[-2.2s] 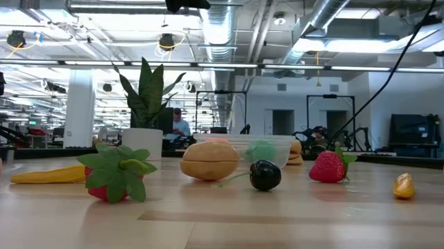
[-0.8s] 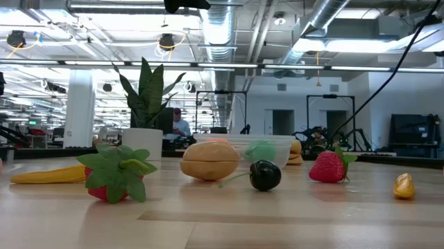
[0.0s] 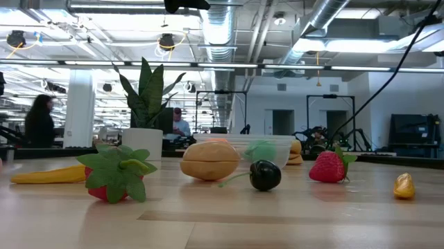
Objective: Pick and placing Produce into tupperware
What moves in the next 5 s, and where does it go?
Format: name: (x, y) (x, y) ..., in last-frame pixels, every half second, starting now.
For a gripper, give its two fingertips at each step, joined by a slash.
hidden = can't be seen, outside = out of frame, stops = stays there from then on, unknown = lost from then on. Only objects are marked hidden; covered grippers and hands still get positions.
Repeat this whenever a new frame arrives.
red toy fruit piece: hidden hidden (438, 142) (399, 103) (330, 72) (295, 80) (264, 99) (237, 117) hidden hidden hidden
robot's left gripper: (210, 8)/outside (210, 8)/outside (210, 8)/outside (207, 12)/outside (193, 25)/(191, 8) (182, 33)/(180, 17) (182, 34)/(180, 18) (183, 33)/(181, 17) (183, 33)/(181, 18) (164, 50)/(160, 36) (158, 64)/(156, 43)
robot's right gripper: outside outside (442, 153)/outside (387, 101)/(390, 108) (315, 65)/(319, 73) (285, 75)/(289, 80) (257, 104)/(261, 109) (229, 121)/(233, 126) (227, 116)/(236, 126) (256, 62)/(261, 73) (315, 43)/(319, 53)

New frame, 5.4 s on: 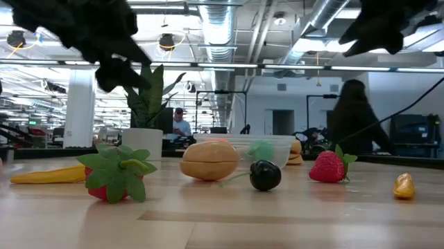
robot's left gripper: (151, 87)/(150, 65) (144, 130)/(147, 116) (174, 154)/(178, 143) (184, 157)/(191, 152) (190, 151)/(198, 147) (184, 158)/(192, 156) (184, 158)/(191, 155) (185, 157)/(192, 154) (188, 153)/(196, 149) (194, 150)/(199, 148) (198, 165)/(201, 166)
robot's right gripper: (339, 45)/(343, 55) (347, 38)/(351, 49) (350, 38)/(353, 48) (351, 38)/(354, 49) (351, 38)/(354, 48) (350, 37)/(353, 47) (350, 36)/(352, 46) (370, 54)/(367, 62) (399, 74)/(390, 80) (405, 71)/(396, 75) (413, 74)/(399, 84)

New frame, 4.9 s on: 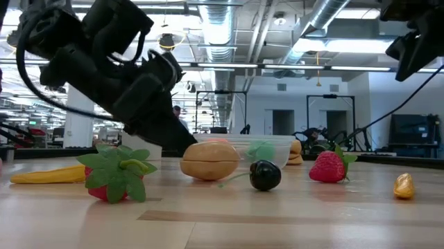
pinkish-red toy fruit: hidden hidden hidden hidden hidden (224, 98) (227, 103) (228, 113) (231, 126) (234, 140) (237, 154)
robot's left gripper: (195, 153)/(199, 153) (210, 169)/(217, 172) (225, 165)/(232, 165) (223, 170)/(226, 170) (236, 138)/(239, 134) (229, 97)/(233, 92) (232, 107)/(237, 103) (229, 117)/(233, 114) (241, 125)/(246, 122) (239, 126)/(246, 123) (246, 101)/(253, 92)
robot's right gripper: (411, 73)/(399, 80) (432, 79)/(410, 91) (425, 79)/(408, 89) (423, 80)/(409, 88) (415, 81)/(404, 87) (398, 81)/(390, 85) (391, 79)/(385, 82) (389, 77)/(382, 81) (388, 77)/(382, 80) (388, 77)/(382, 80) (411, 73)/(401, 79)

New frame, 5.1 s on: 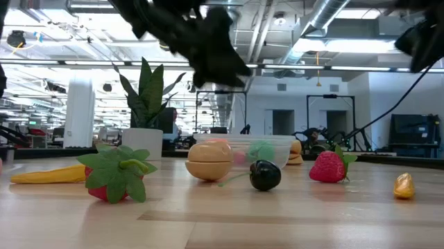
pink toy fruit: hidden hidden hidden hidden hidden hidden hidden hidden hidden (359, 44) (317, 55)
robot's left gripper: (244, 84)/(249, 74) (204, 44)/(207, 33) (196, 43)/(199, 33) (195, 44)/(200, 33) (195, 43)/(200, 33) (195, 43)/(200, 33) (195, 44)/(199, 34) (199, 38)/(203, 27) (192, 33)/(194, 21) (159, 41)/(158, 31) (144, 58)/(144, 51)
robot's right gripper: (428, 63)/(414, 71) outside outside outside outside outside outside outside outside (351, 39)/(348, 50) (314, 56)/(314, 63)

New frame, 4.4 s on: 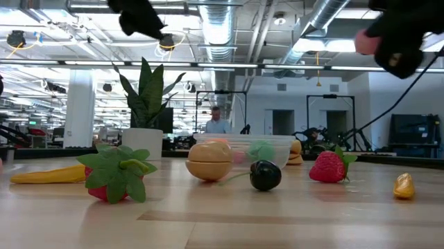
pink toy fruit: (368, 42) (323, 53) (291, 72) (258, 103) (241, 127) (239, 128) (237, 160) stops
robot's left gripper: (164, 39)/(163, 29) (146, 54)/(145, 46) (140, 77)/(141, 70) (139, 79)/(140, 73) (141, 78)/(142, 71) (141, 78)/(143, 71) (139, 78)/(139, 70) (118, 62)/(108, 45) (88, 61)/(70, 40) (15, 105)/outside outside
robot's right gripper: (365, 39)/(361, 50) (319, 52)/(319, 59) (287, 70)/(288, 77) (250, 102)/(253, 108) (237, 132)/(241, 135) (235, 123)/(241, 129) (233, 106)/(240, 116) (271, 52)/(271, 62) (307, 55)/(305, 63) (331, 57)/(328, 65) (341, 44)/(337, 52)

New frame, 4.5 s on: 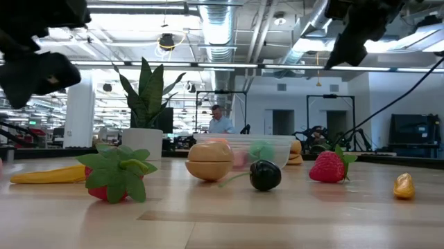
long yellow toy vegetable: (54, 175) (54, 175) (54, 175) (55, 175) (57, 175) (59, 175) (74, 171) (108, 156) (157, 132) (189, 113) (222, 95)
robot's left gripper: (15, 105)/outside outside (87, 134)/(64, 120) (95, 152)/(73, 143) (86, 181)/(59, 178) (77, 186)/(62, 187) (77, 187)/(73, 187) (128, 161)/(127, 161) (184, 128)/(183, 128) (223, 96)/(224, 96) (239, 86)/(240, 85)
robot's right gripper: (331, 57)/(328, 65) (341, 44)/(337, 52) (355, 35)/(350, 45) (367, 23)/(361, 34) (370, 16)/(364, 27) (368, 17)/(363, 28) stops

